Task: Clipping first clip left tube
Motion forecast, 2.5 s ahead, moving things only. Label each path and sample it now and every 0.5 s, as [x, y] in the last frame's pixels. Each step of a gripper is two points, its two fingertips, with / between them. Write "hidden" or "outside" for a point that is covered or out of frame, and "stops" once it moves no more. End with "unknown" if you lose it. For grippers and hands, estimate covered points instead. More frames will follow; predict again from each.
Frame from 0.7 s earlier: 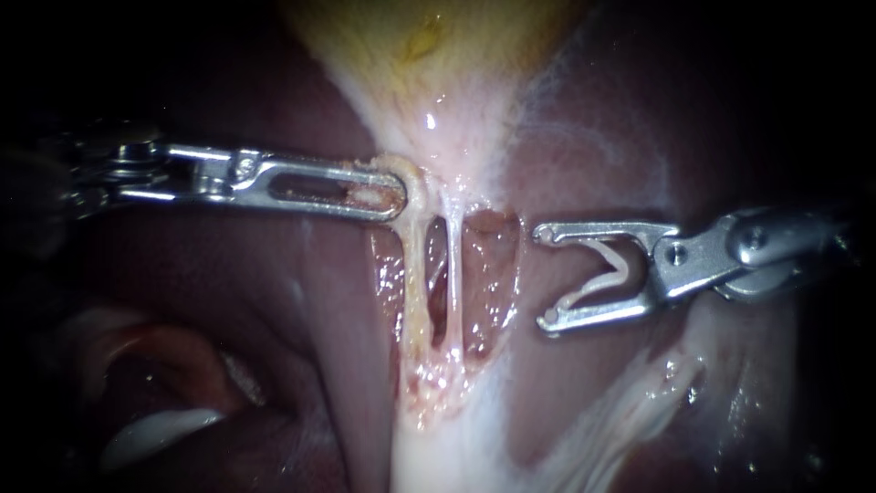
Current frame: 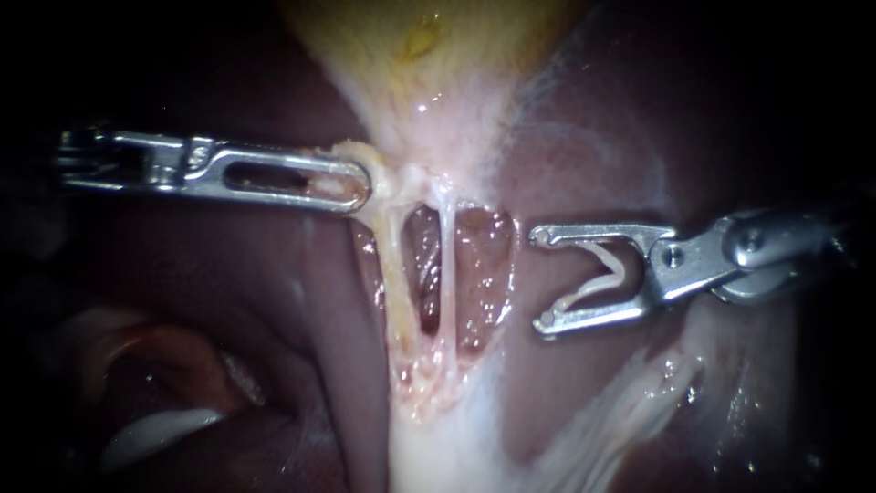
white surgical clip: [586, 277] [544, 288] [483, 314] [434, 339] [399, 349] [381, 352]
right gripper: [534, 234]/[537, 326] [493, 246]/[494, 336] [438, 273]/[436, 359] [394, 302]/[389, 384] [358, 318]/[355, 396] [337, 322]/[337, 397]

